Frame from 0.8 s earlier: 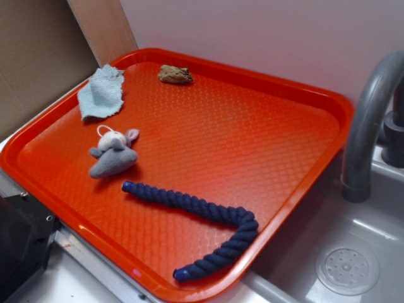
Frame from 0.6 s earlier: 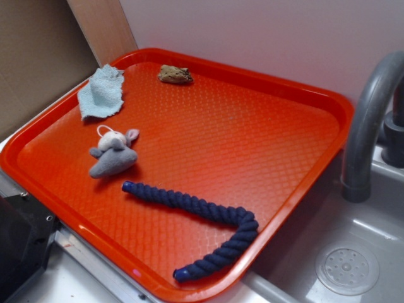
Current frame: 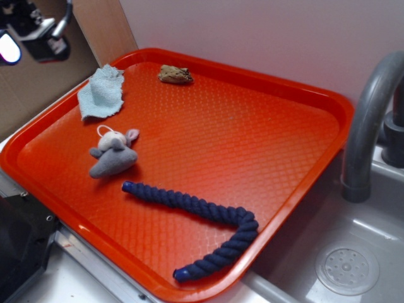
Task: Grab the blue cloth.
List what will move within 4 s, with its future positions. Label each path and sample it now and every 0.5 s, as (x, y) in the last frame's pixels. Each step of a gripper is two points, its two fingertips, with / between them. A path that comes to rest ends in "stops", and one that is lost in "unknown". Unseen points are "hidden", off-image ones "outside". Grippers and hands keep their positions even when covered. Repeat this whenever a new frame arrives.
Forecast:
light blue cloth: (102, 93) (102, 93) (102, 93) (102, 94) (102, 94) (102, 94) (107, 89) (109, 86) (94, 85)
robot's right gripper: (13, 54)/(53, 52) (36, 60)/(77, 49) (37, 60)/(77, 49) (68, 81)/(105, 74) (83, 88)/(118, 83) (95, 93)/(125, 91) (102, 88)/(122, 86) (105, 89)/(116, 88) (94, 87)/(104, 87)

